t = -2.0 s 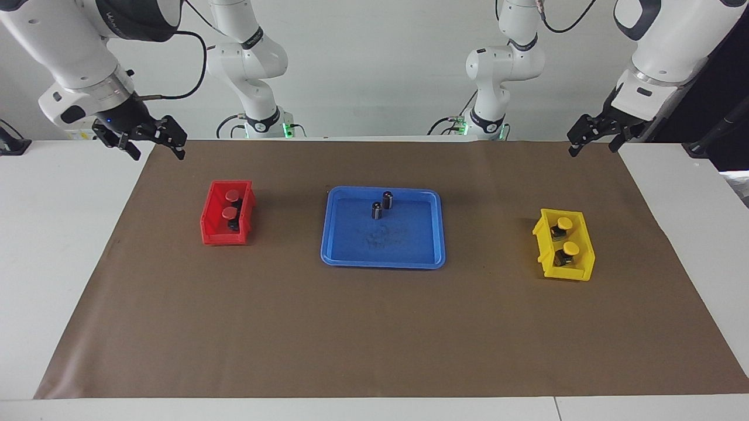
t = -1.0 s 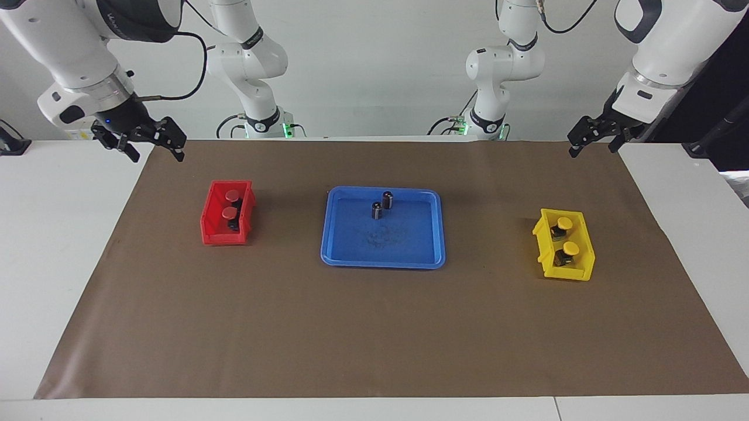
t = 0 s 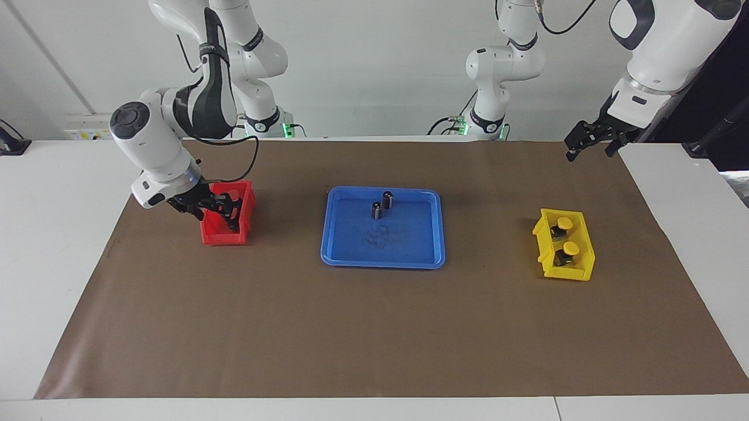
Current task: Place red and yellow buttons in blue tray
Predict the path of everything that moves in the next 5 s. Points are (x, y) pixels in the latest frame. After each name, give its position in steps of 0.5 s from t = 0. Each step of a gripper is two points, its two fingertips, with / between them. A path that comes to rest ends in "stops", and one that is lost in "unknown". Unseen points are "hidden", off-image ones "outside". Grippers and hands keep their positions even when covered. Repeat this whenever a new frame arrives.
red push button: (231, 219) (231, 219) (231, 219) (231, 219) (231, 219) (231, 219) (227, 216) (218, 202) (315, 207) (367, 220) (379, 229)
yellow push button: (566, 254) (566, 254) (566, 254) (566, 254) (566, 254) (566, 254) (567, 254) (568, 252) (591, 234) (602, 227) (602, 227)
robot's left gripper: (572, 158)/(609, 154) (569, 197)/(601, 192) (569, 236)/(596, 230) (570, 248)/(593, 242) (566, 255)/(589, 250) (564, 255)/(587, 250) (563, 253)/(581, 248) (566, 250)/(578, 247) (598, 225)/(612, 222) stops
robot's right gripper: (203, 218)/(227, 219) (213, 215)/(235, 215) (215, 215)/(236, 215) (216, 217)/(237, 216) (217, 216)/(238, 215) (220, 216)/(238, 215) (219, 213)/(234, 212) (205, 197)/(221, 195) (305, 202)/(322, 202) (367, 214)/(382, 214) (373, 227)/(387, 227)

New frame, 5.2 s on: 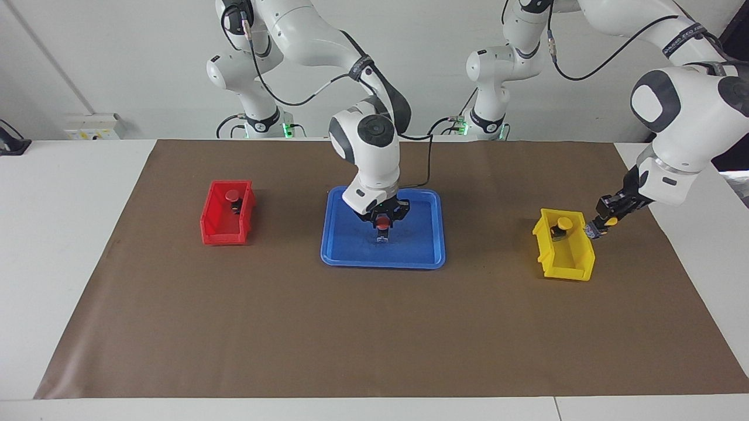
yellow push button: (602, 227) (551, 226) (500, 226) (452, 226) (421, 228) (408, 227) stops
robot's left gripper: (602, 222)/(616, 218) (600, 222)/(614, 218) (515, 222)/(529, 219) (447, 224)/(460, 221) (416, 227)/(429, 224) (401, 226)/(414, 222) (400, 228)/(412, 225) (399, 231)/(414, 226) (410, 233)/(439, 220) (490, 226)/(524, 215) (590, 197)/(626, 191)
robot's right gripper: (375, 226)/(389, 226) (369, 227)/(391, 226) (311, 217)/(339, 217) (233, 191)/(259, 189) (217, 190)/(240, 187) (218, 197)/(239, 195) (218, 202)/(238, 200) (220, 203)/(240, 201) (221, 203)/(240, 201) (225, 202)/(238, 201) (212, 191)/(226, 188)

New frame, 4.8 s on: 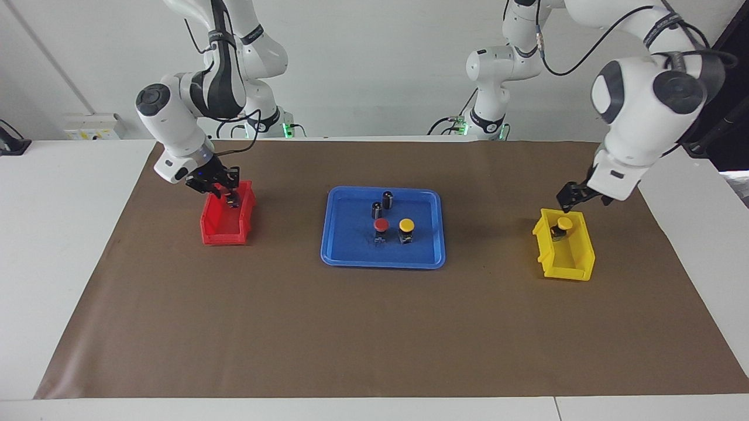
red push button: (229, 196) (233, 184) (324, 203) (338, 218) (344, 227) stops
yellow push button: (562, 228) (562, 228) (562, 228) (562, 228) (562, 228) (562, 228) (562, 228) (562, 228) (562, 228) (565, 221) (546, 207)
robot's left gripper: (560, 213)/(597, 205) (579, 191)/(614, 189) (569, 187)/(605, 186) (564, 197)/(599, 195) (572, 215)/(595, 212) (563, 227)/(582, 223) (558, 228)/(576, 224) (560, 228)/(577, 224) (558, 230)/(575, 226) (564, 226)/(576, 224) (542, 207)/(556, 202)
robot's right gripper: (222, 198)/(235, 196) (216, 183)/(231, 180) (318, 204)/(334, 202) (338, 224)/(352, 222) (335, 229)/(348, 228) (333, 230)/(353, 227) (294, 220)/(330, 218) (230, 186)/(271, 188) (163, 161)/(205, 163) (128, 153)/(169, 157) (134, 155)/(176, 158)

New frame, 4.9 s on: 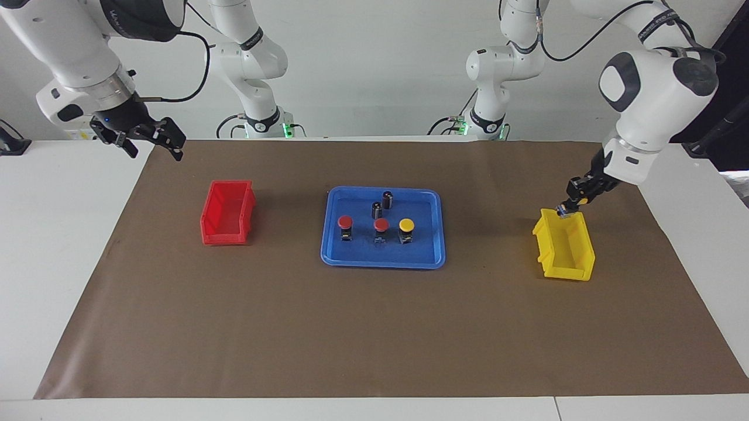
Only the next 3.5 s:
yellow push button: (571, 206) (464, 210) (434, 213) (428, 224) (428, 230) stops
robot's left gripper: (570, 205)/(584, 201) (459, 210)/(471, 205) (427, 212)/(439, 208) (425, 228)/(437, 223) (425, 232)/(443, 225) (466, 217)/(498, 207) (561, 182)/(595, 177) (562, 155)/(600, 153)

